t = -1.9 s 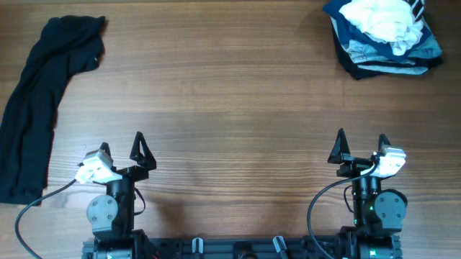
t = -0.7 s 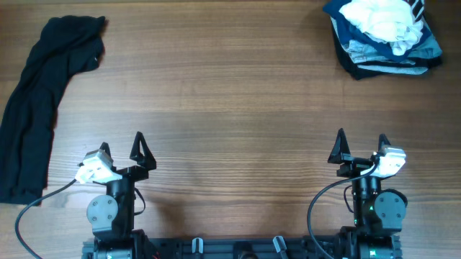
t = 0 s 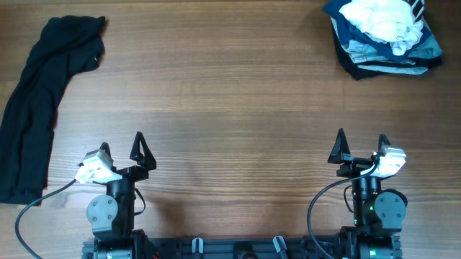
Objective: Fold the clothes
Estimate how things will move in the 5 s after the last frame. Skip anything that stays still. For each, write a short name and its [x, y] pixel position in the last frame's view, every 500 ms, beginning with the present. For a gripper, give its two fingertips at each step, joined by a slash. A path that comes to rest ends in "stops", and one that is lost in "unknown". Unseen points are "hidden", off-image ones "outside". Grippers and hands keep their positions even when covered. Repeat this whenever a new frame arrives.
black T-shirt: [40, 102] [40, 102] [40, 102] [40, 102] [40, 102] [40, 102] [112, 73] [182, 63] [200, 75] [207, 85] [212, 92]
robot's left gripper: [106, 143]/[139, 133] [105, 139]/[138, 131] [94, 94]/[131, 81] [97, 55]/[129, 42] [73, 54]/[101, 49] [92, 57]/[93, 57] outside outside [278, 9]/[297, 17] [144, 126]/[178, 106] [141, 139]/[150, 129]
robot's right gripper: [342, 131]/[380, 135] [339, 128]/[378, 128] [321, 54]/[358, 43] [301, 42]/[329, 38] [302, 52]/[325, 52] [307, 53]/[321, 53] [310, 46]/[319, 46] [298, 49]/[306, 47] [362, 29]/[371, 30] [351, 35]/[361, 36] [339, 39]/[351, 39]

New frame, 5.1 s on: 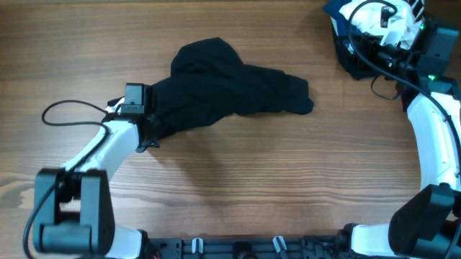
black T-shirt: [212, 92] [215, 83] [214, 85] [212, 85] [197, 56] [197, 53] [214, 80] [231, 107] [235, 109] [236, 104] [236, 102]
robot's left gripper: [143, 139]/[156, 127] [149, 69]/[149, 69] [132, 51]/[132, 51] [132, 56]/[132, 56] [81, 19]/[81, 19] [35, 18]/[35, 18] [99, 93]/[99, 93] [131, 116]/[131, 116] [122, 86]/[147, 70] [133, 98]/[148, 93] [138, 91]/[151, 89]
robot's right gripper: [338, 39]/[350, 39] [334, 60]/[345, 63] [306, 96]/[317, 99] [273, 139]/[280, 139] [323, 7]/[324, 7] outside [359, 37]/[359, 37] [323, 63]/[323, 63] [322, 60]/[322, 60] stops

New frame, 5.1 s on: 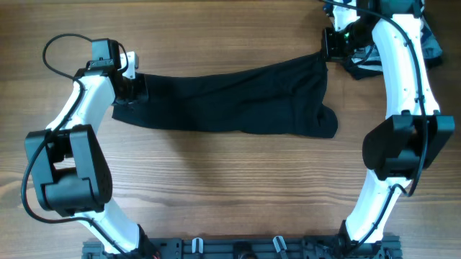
black T-shirt: [236, 102] [236, 102] [236, 102] [230, 91] [201, 45] [189, 46] [176, 46] [219, 96] [254, 123] stops
robot's left gripper: [139, 95]/[151, 93] [140, 96]/[152, 95] [140, 95]/[150, 95] [139, 79]/[139, 79] [17, 2]/[17, 2] [8, 12]/[8, 12] [17, 17]/[17, 17] [20, 27]/[20, 27] [102, 56]/[102, 56] [199, 106]/[202, 106] [199, 117]/[212, 121]
robot's right gripper: [320, 59]/[321, 59] [320, 59]/[321, 59] [320, 59]/[321, 59] [320, 58]/[320, 58] [377, 6]/[378, 6] [407, 9]/[407, 9] outside outside outside outside outside

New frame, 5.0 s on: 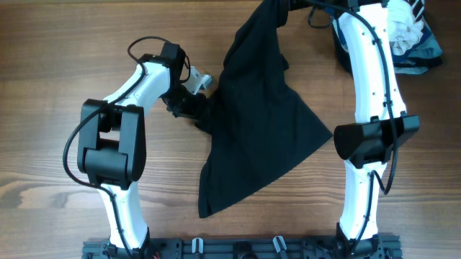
black T-shirt: [256, 120] [249, 120] [206, 74] [203, 76] [197, 113] [213, 93] [214, 95] [214, 96] [210, 96] [179, 91] [158, 90]
robot's left gripper: [198, 117]/[213, 121] [188, 114]/[188, 114] outside outside outside [100, 30]/[100, 30] [99, 1]/outside [103, 68]/[137, 53] [145, 136]/[174, 121] [84, 119]/[109, 98] [63, 99]/[94, 82]
robot's right gripper: outside outside outside [407, 13]/[408, 13] [376, 5]/[376, 5] [305, 9]/[306, 9] [284, 8]/[308, 6] [298, 10]/[331, 15] [295, 15]/[327, 20] stops

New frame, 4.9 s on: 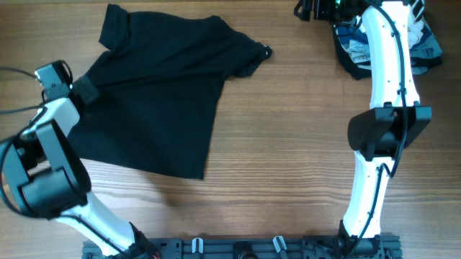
black T-shirt: [158, 90] [158, 90] [157, 90] [160, 95] [157, 93] [159, 91] [208, 57] [204, 42] [232, 6] [218, 42] [224, 75]
robot's left gripper: [58, 106]/[87, 89] [170, 122]/[204, 120] [190, 163]/[217, 167] [198, 190]/[199, 190] [176, 178]/[176, 178] [171, 175]/[171, 175] [97, 59]/[97, 59] outside outside [89, 33]/[90, 33] [113, 127]/[114, 127]
robot's right gripper: [295, 12]/[327, 17] [295, 12]/[327, 16] [295, 12]/[327, 16] [289, 19]/[320, 23] [263, 53]/[279, 57] [268, 61]/[269, 61] outside outside outside outside [331, 91]/[331, 91]

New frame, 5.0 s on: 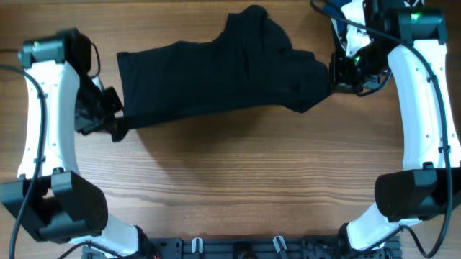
black T-shirt: [224, 75] [221, 85] [218, 94] [216, 102] [216, 101] [217, 100] [213, 101] [207, 102] [203, 102] [202, 99] [200, 96]
robot's left gripper: [113, 127]/[114, 127] [141, 172]/[141, 172] [165, 194]/[165, 194] [144, 174]/[144, 174] [113, 175]/[136, 147] [91, 93]/[117, 76] [110, 83]/[129, 80] [118, 85]/[118, 85] [78, 70]/[81, 69] [80, 84]/[96, 75] [97, 89]/[97, 89]
robot's right gripper: [331, 91]/[331, 91] [329, 144]/[330, 144] [327, 98]/[327, 98] [306, 86]/[307, 86] [290, 67]/[321, 66] [270, 22]/[302, 11] [257, 19]/[288, 5] [260, 9]/outside [241, 22]/[266, 12] [238, 38]/[266, 26] [241, 38]/[267, 27]

